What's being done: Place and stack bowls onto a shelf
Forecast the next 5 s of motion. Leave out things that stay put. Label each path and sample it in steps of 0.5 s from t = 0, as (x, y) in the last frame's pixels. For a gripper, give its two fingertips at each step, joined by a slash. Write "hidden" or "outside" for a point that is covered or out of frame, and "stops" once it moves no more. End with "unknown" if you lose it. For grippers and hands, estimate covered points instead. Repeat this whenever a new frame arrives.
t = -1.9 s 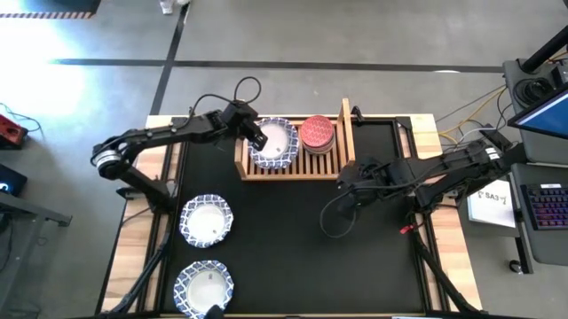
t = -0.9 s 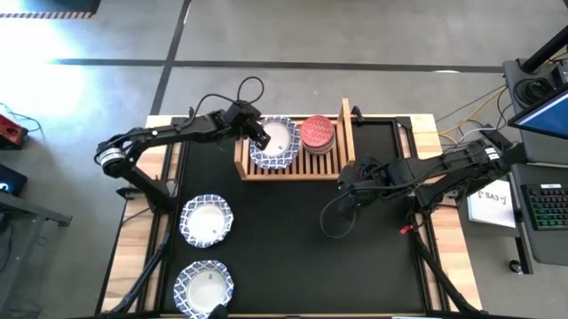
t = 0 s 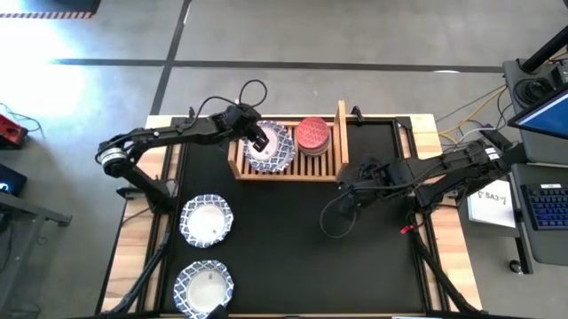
left gripper: (263, 150)/(258, 152) (264, 148)/(260, 150) (265, 150)/(260, 152) (266, 152)/(261, 153) (266, 150)/(262, 151) (266, 148)/(261, 149) (268, 151)/(262, 151) (271, 151)/(262, 151) (272, 151)/(263, 153) (275, 172)/(264, 182) (249, 215)/(238, 227)

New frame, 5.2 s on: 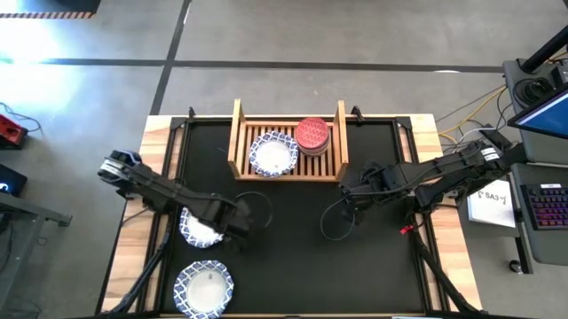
blue patterned bowl: (206, 221) (205, 220) (213, 220) (241, 212) (266, 180) (272, 155) stops
left gripper: (238, 232)/(227, 245) (220, 228)/(220, 240) (223, 233)/(222, 239) (242, 227)/(240, 232) (261, 196)/(260, 202) (269, 168)/(269, 173) (272, 166)/(271, 173) (274, 165)/(272, 174) (276, 167)/(274, 179) (269, 208)/(263, 221) (245, 255)/(236, 267)
right gripper: (339, 184)/(340, 192) (344, 183)/(345, 191) (355, 184)/(354, 192) (362, 191)/(359, 201) (365, 195)/(362, 206) stops

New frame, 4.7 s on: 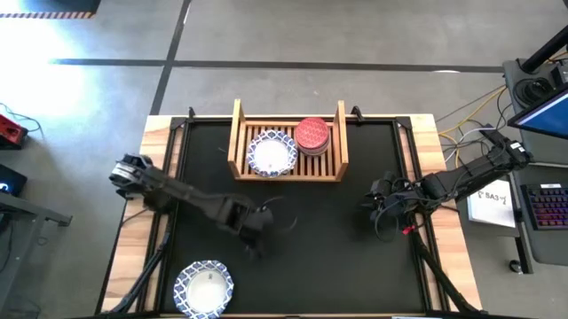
blue patterned bowl: (203, 290) (203, 290) (203, 290) (203, 290) (205, 289) (218, 286) (250, 270) (271, 223) (276, 180) (275, 157) (272, 153)
left gripper: (263, 232)/(255, 245) (233, 270)/(224, 282) (221, 289)/(225, 301) (216, 295)/(221, 304) (214, 300)/(218, 306) (220, 298)/(223, 304) (243, 280)/(245, 286) (261, 233)/(262, 241) (272, 192)/(272, 199) (276, 169)/(275, 175) (276, 165)/(275, 171)

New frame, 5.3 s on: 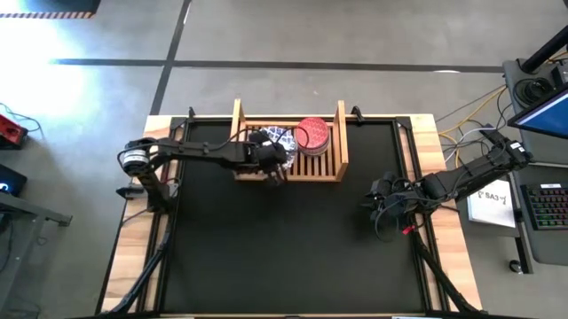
blue patterned bowl: (272, 154) (271, 153) (271, 152) (271, 152) (271, 150) (270, 146) stops
blue patterned bowl: (272, 153) (270, 151) (271, 151) (271, 150) (271, 148) (270, 144) stops
blue patterned bowl: (271, 151) (269, 150) (271, 149) (271, 149) (271, 147) (270, 143) stops
left gripper: (276, 162)/(275, 168) (276, 163)/(275, 174) (274, 172)/(272, 184) (272, 174)/(269, 183) (273, 169)/(270, 176) (272, 163)/(269, 170) (272, 161)/(269, 168) (265, 162)/(263, 169) (243, 163)/(242, 168) (226, 165)/(226, 168) (227, 170)/(227, 172)

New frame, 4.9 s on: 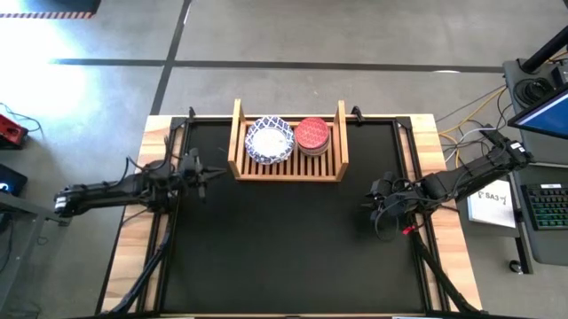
left gripper: (227, 169)/(227, 172) (227, 172)/(227, 175) (228, 174)/(228, 176) (228, 174)/(228, 176) (228, 174)/(228, 176) (228, 174)/(228, 176) (228, 174)/(228, 176) (228, 173)/(228, 175) (228, 173)/(228, 175) (225, 165)/(225, 167) (218, 152)/(219, 155)
right gripper: (365, 196)/(361, 206) (365, 196)/(361, 206) (365, 196)/(361, 206) (366, 194)/(364, 203) (367, 193)/(366, 201) (367, 191)/(367, 200) (365, 190)/(365, 198) (363, 188)/(363, 195) (363, 188)/(363, 194) (362, 175)/(362, 180) (375, 149)/(373, 153)

